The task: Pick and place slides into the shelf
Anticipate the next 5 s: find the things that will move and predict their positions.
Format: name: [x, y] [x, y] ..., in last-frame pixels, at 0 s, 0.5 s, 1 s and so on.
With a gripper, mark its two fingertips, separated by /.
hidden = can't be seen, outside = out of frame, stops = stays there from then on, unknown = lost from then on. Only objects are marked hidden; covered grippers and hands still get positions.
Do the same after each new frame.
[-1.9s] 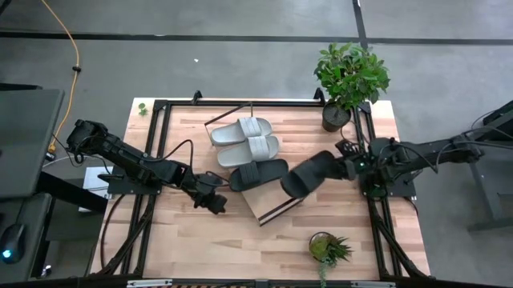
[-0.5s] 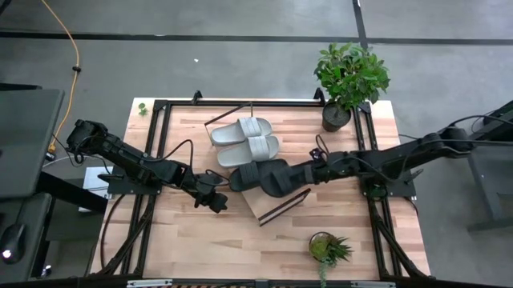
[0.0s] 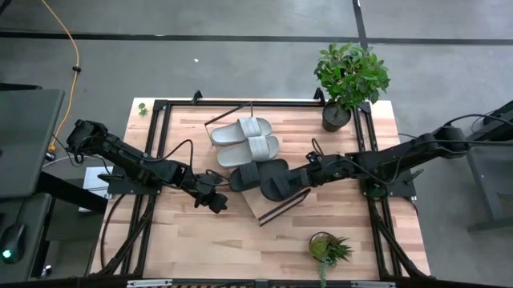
robot's right gripper: [289, 182]/[289, 182] [289, 185]/[289, 185] [288, 182]/[288, 182] [290, 184]/[290, 184] [290, 183]/[290, 183] [289, 183]/[291, 183] [289, 183]/[290, 183] [291, 183]/[292, 183] [292, 175]/[295, 174] [318, 167]/[321, 166] [327, 169]/[328, 168]

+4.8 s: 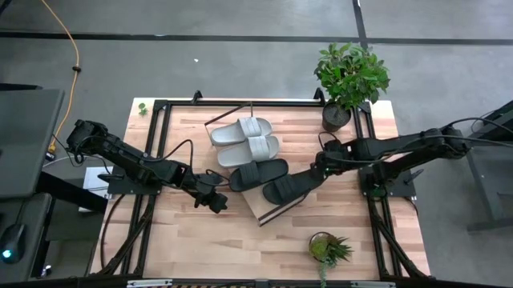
black slide sandal: [293, 186] [293, 186] [291, 187] [286, 188] [283, 190] [280, 191] [278, 192] [274, 194] stops
robot's left gripper: [224, 207]/[226, 208] [224, 207]/[225, 209] [224, 207]/[225, 209] [224, 207]/[225, 209] [224, 207]/[226, 209] [224, 207]/[226, 209] [224, 208]/[225, 209] [223, 208]/[225, 209] [223, 208]/[225, 209] [223, 208]/[225, 209] [225, 194]/[227, 195]
robot's right gripper: [325, 169]/[328, 168] [327, 171]/[327, 171] [318, 172]/[318, 172] [319, 172]/[319, 172] [313, 174]/[313, 174] [307, 177]/[307, 177] [310, 176]/[310, 176] [303, 180]/[303, 180] [304, 180]/[304, 180] [304, 179]/[304, 179] [297, 166]/[297, 166]

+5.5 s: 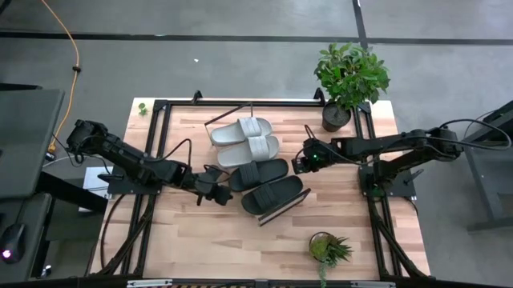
robot's left gripper: [230, 196]/[232, 197] [228, 205]/[229, 207] [219, 191]/[220, 193] [211, 165]/[212, 167] [209, 149]/[209, 152] [205, 146]/[205, 149] [191, 134]/[191, 137] [183, 131]/[183, 133] [183, 134]/[183, 134] [183, 136]/[183, 136] [190, 142]/[190, 142]
robot's right gripper: [297, 168]/[297, 168] [298, 166]/[298, 166] [306, 164]/[306, 164] [311, 162]/[311, 162] [312, 156]/[312, 156] [317, 144]/[317, 144] [324, 138]/[324, 138] [327, 135]/[327, 135] [329, 138]/[329, 138] stops

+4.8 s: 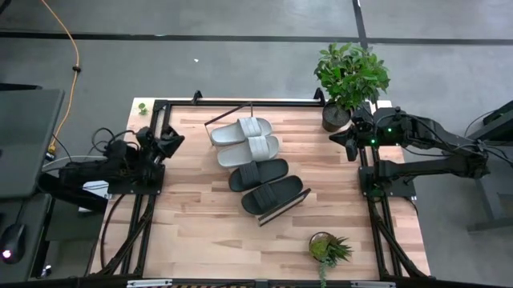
robot's left gripper: [185, 138]/[185, 138] [196, 149]/[196, 149] [202, 160]/[202, 160] stops
robot's right gripper: [330, 138]/[330, 138] [331, 138]/[331, 138] [352, 128]/[352, 128] [374, 125]/[374, 125] [379, 131]/[379, 131] [364, 128]/[364, 128] [348, 137]/[348, 137] [339, 145]/[339, 145] [328, 156]/[328, 156] [321, 164]/[321, 164] [319, 166]/[319, 166]

